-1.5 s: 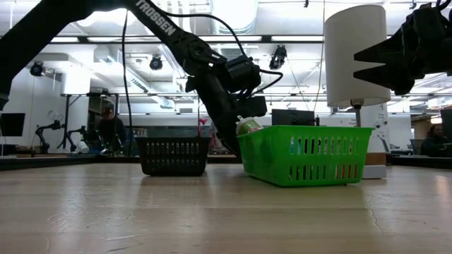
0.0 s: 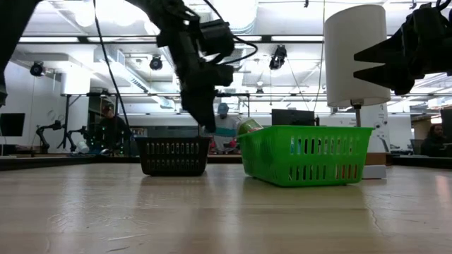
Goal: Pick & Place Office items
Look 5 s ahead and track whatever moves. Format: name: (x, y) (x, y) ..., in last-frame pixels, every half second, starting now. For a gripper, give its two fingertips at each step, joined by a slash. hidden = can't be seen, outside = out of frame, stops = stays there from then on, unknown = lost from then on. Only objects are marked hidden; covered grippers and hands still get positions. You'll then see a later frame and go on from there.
small gray item: (207, 133) (195, 134) (183, 135) (174, 136) hidden hidden hidden hidden hidden hidden hidden
robot's left gripper: (211, 133)/(213, 132) (182, 129)/(185, 125) (174, 139)/(176, 137) (177, 138)/(179, 135) (197, 118)/(199, 114) (237, 97)/(238, 94) (268, 117)/(269, 117) (268, 129)/(269, 130) (241, 88)/(241, 85) (193, 59)/(190, 54) (157, 60)/(152, 54)

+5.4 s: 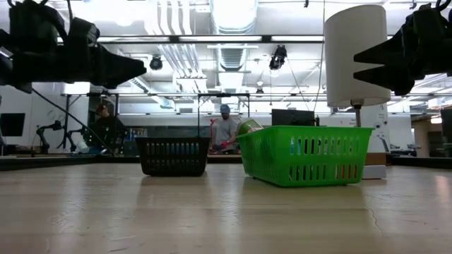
robot's left gripper: (148, 70)/(144, 65) (135, 64)/(131, 59) (122, 47)/(117, 41) (123, 54)/(120, 49) (125, 70)/(120, 66) stops
robot's right gripper: (354, 61)/(353, 76) (354, 61)/(353, 76) (354, 61)/(353, 76) (354, 61)/(353, 76) (354, 61)/(353, 76) (354, 61)/(353, 76) (352, 61)/(355, 78) (355, 40)/(360, 65) (351, 22)/(357, 47) (338, 31)/(355, 56) (317, 68)/(343, 86)

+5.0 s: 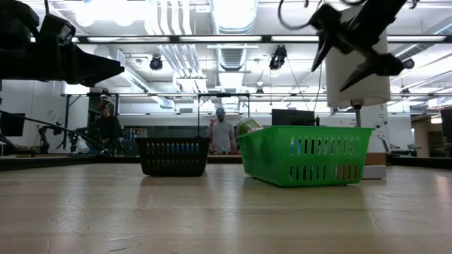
small white box: hidden hidden hidden hidden hidden hidden (270, 120) (251, 114) (223, 104) (194, 95) (177, 147)
robot's right gripper: (316, 70)/(341, 88) (284, 109)/(314, 122) (277, 135)/(308, 141) (280, 156)/(312, 158) (284, 173)/(313, 172) (283, 168)/(297, 168) (272, 141)/(283, 143) (240, 85)/(248, 93) (210, 82)/(214, 94) (189, 85)/(192, 102) (187, 80)/(192, 106)

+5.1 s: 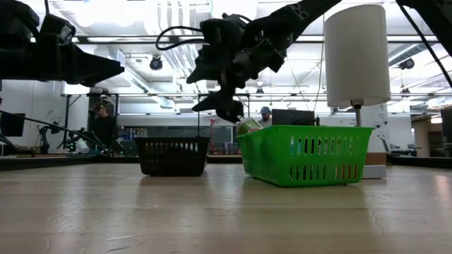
flat white box: (369, 171) (369, 171) (369, 171) (369, 171) (369, 171) (363, 171) (364, 172) (364, 172) (350, 136) (309, 95) (261, 88)
robot's right gripper: (187, 81)/(192, 106) (254, 81)/(269, 94) (315, 106)/(336, 110) (337, 131)/(364, 136) (345, 151)/(373, 155) (339, 165)/(368, 171) (342, 171)/(365, 176) (344, 171)/(361, 174) (343, 145)/(358, 149) (306, 89)/(316, 97) (259, 77)/(265, 87)

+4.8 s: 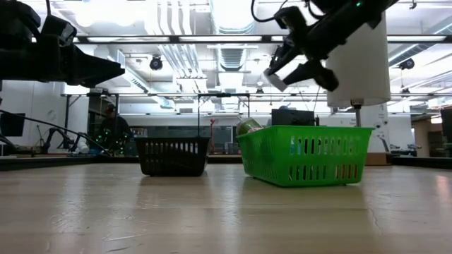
flat white box: (275, 80) (239, 100) (212, 101) (194, 101) (189, 100) (174, 138) (174, 144) stops
robot's right gripper: (273, 76)/(280, 85) (239, 94)/(244, 104) (202, 85)/(205, 97) (186, 87)/(189, 101) (184, 91)/(187, 107) (186, 96)/(191, 114) (189, 67)/(192, 85) (224, 43)/(226, 56) (293, 49)/(294, 60) (331, 59)/(330, 70) (344, 80)/(342, 90)

